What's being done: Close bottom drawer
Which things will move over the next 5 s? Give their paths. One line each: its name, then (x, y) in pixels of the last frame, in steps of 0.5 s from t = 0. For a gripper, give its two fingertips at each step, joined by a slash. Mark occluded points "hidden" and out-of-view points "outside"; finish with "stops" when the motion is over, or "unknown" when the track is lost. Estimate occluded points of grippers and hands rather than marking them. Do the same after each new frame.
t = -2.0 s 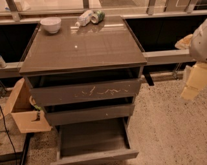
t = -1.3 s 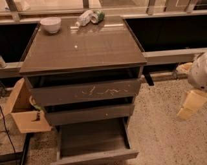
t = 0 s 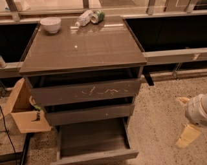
robot gripper with yellow fingers: (176, 99)/(178, 146) (180, 109)/(178, 154) (174, 120)/(172, 160) (169, 130)/(168, 164) (167, 134)/(167, 164) (164, 142)/(164, 164) (157, 155)/(158, 164) (153, 164)/(154, 164) (152, 164)/(153, 164) (151, 164)/(152, 164) (145, 164)/(146, 164)

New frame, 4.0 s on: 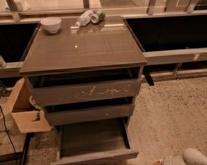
robot gripper with yellow fingers: (152, 164)/(153, 164) (151, 164)/(152, 164) (145, 164)/(146, 164) (138, 163)/(139, 164) (130, 162)/(131, 164) (125, 162)/(126, 164) (122, 162)/(122, 164) (119, 160)/(119, 162) (118, 159)/(119, 161) (118, 158)/(119, 162) (118, 156)/(119, 164)

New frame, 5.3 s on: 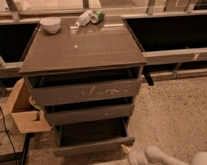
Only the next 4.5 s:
gray bottom drawer: (93, 137) (93, 135) (93, 135) (93, 135) (93, 135) (93, 134) (93, 133) (93, 133) (93, 133) (93, 129)
robot gripper with yellow fingers: (122, 145)/(122, 164) (120, 147)/(121, 164) (117, 151)/(118, 163) (113, 153)/(115, 160) (109, 149)/(110, 153) (106, 146)/(107, 148) (105, 143)/(105, 145) (105, 143)/(106, 146) (105, 142)/(105, 148) (108, 134)/(107, 156)

